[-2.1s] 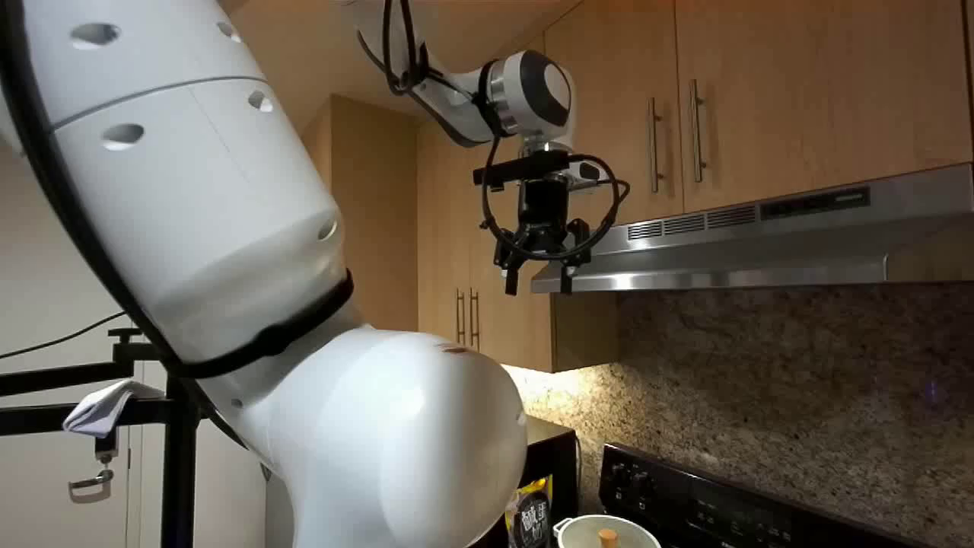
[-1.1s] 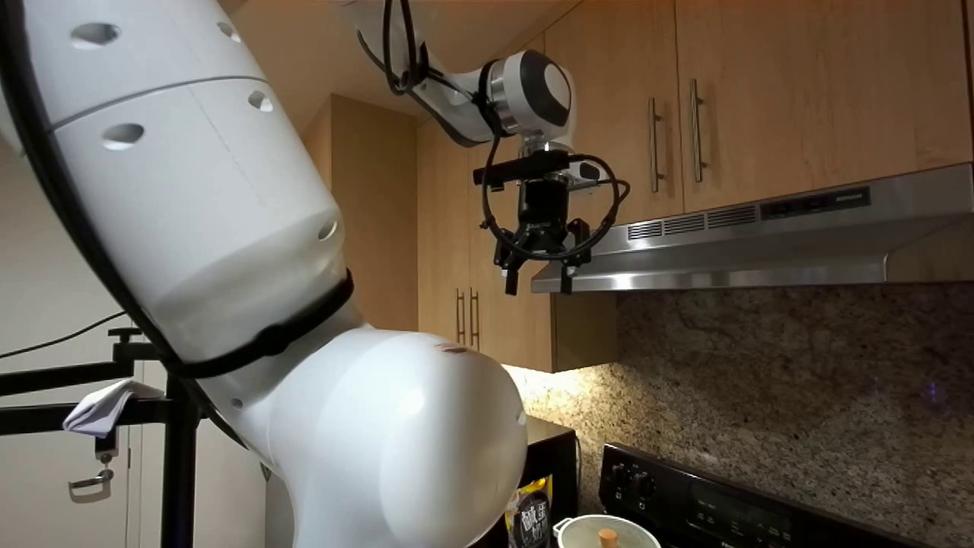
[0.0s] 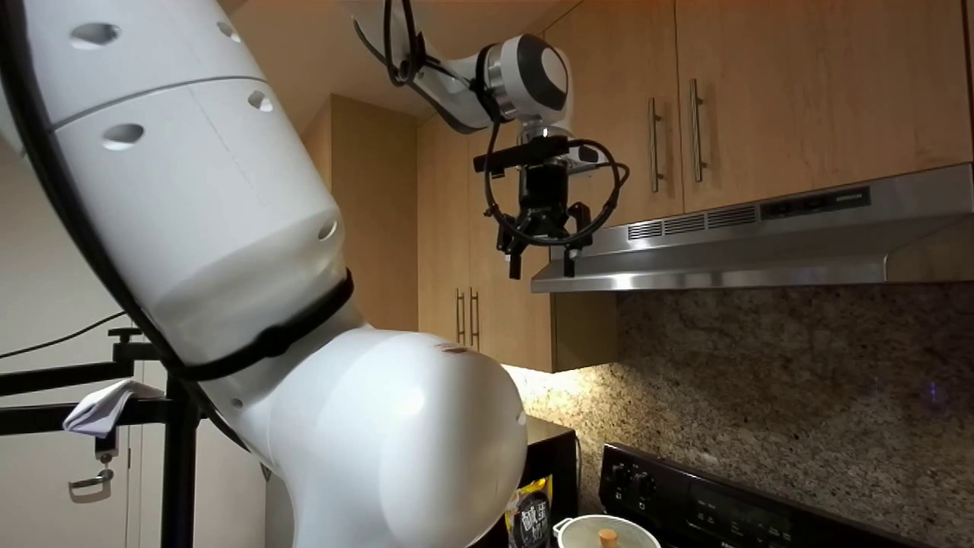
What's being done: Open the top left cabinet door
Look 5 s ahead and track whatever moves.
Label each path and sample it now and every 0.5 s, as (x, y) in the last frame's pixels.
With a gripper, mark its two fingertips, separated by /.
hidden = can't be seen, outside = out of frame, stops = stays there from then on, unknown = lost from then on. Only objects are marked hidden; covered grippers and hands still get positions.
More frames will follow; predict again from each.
gripper: (568, 277)/(518, 280) (587, 238)/(540, 245) (609, 188)/(562, 202) (609, 188)/(563, 202) (623, 164)/(579, 174) (632, 146)/(589, 155) (633, 144)/(590, 153) (634, 132)/(592, 139) (641, 131)/(600, 134) (644, 128)/(605, 126) (656, 137)/(616, 136)

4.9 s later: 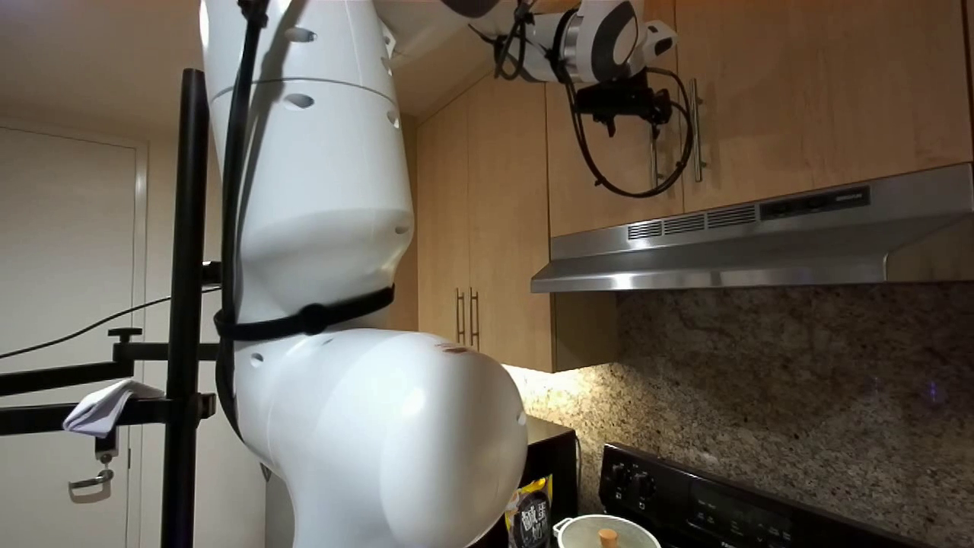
gripper: (654, 136)/(614, 135) (657, 146)/(616, 144) (656, 151)/(616, 147) (653, 151)/(615, 141) (653, 149)/(615, 137) (648, 138)/(610, 128) (639, 132)/(599, 123) (633, 130)/(593, 126) (631, 126)/(590, 128) (628, 120)/(586, 123) (612, 118)/(570, 118)

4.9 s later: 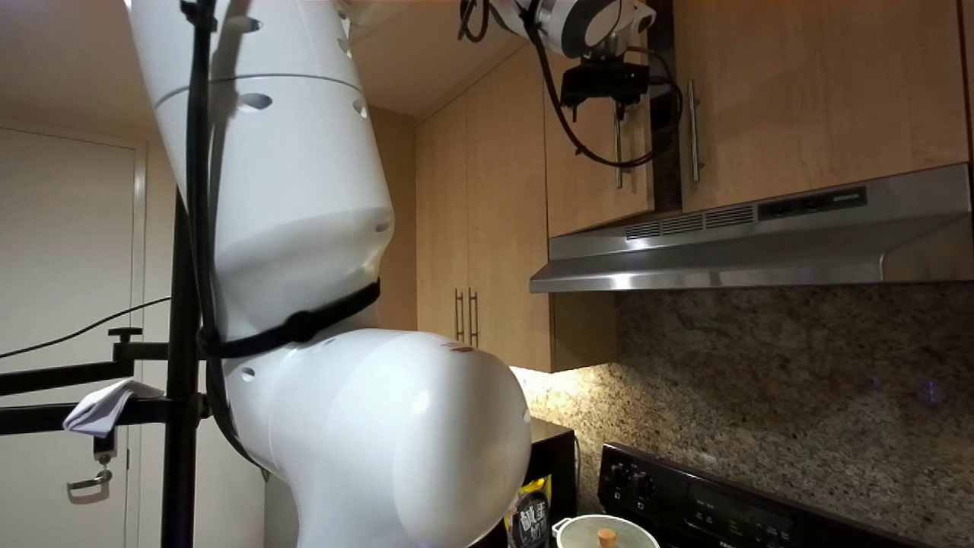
wooden cabinet door with metal handle: (598, 108) (589, 107) (581, 107) (577, 107) (573, 106) (566, 105) (552, 105) (544, 105) stops
gripper: (618, 119)/(576, 120) (598, 117)/(556, 117) (585, 117)/(543, 121) (579, 117)/(538, 124) (574, 117)/(534, 127) (563, 117)/(525, 129) (541, 119)/(504, 130) (526, 121)/(491, 132) stops

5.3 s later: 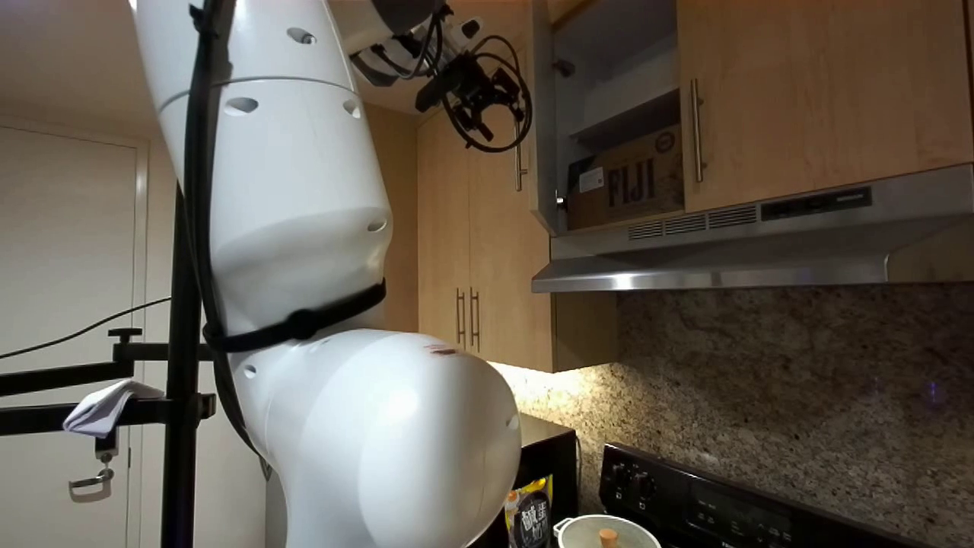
gripper: (522, 118)/(494, 136) (528, 116)/(500, 135) (529, 115)/(500, 133) (519, 78)/(490, 95) (542, 32)/(511, 52) (578, 28)/(543, 46) (595, 64)/(555, 74) (598, 92)/(558, 98) (597, 114)/(558, 119) (590, 116)/(549, 122) (547, 114)/(507, 118)

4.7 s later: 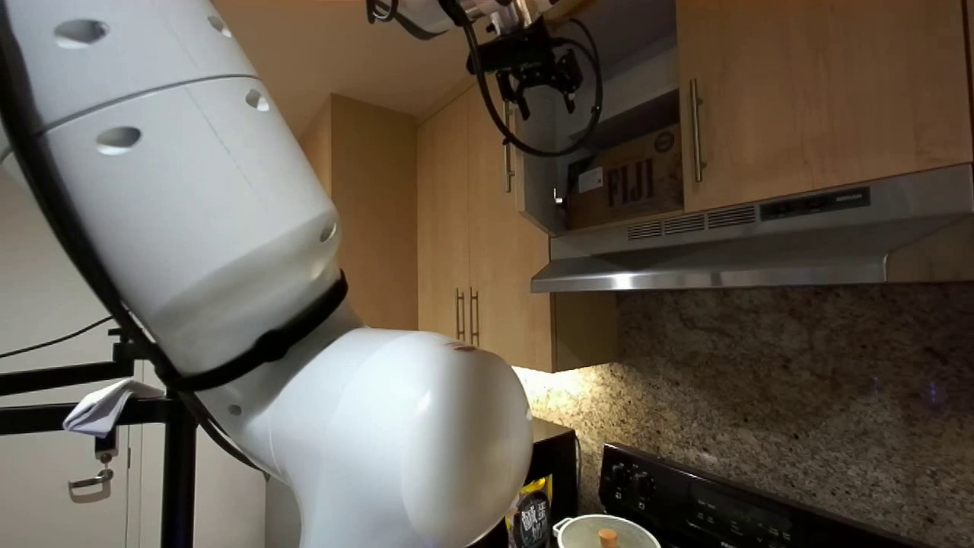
wooden cabinet door with metal handle: (536, 105) (519, 107) (508, 110) (500, 111) stops
gripper: (571, 112)/(530, 118) (537, 122)/(497, 126) (515, 139)/(477, 141) (495, 141)/(458, 142) (510, 130)/(473, 133) (561, 110)/(521, 118) (615, 163)/(570, 175) (616, 249)/(571, 257) (643, 308)/(596, 310) (658, 355)/(608, 351) (659, 365)/(609, 360)

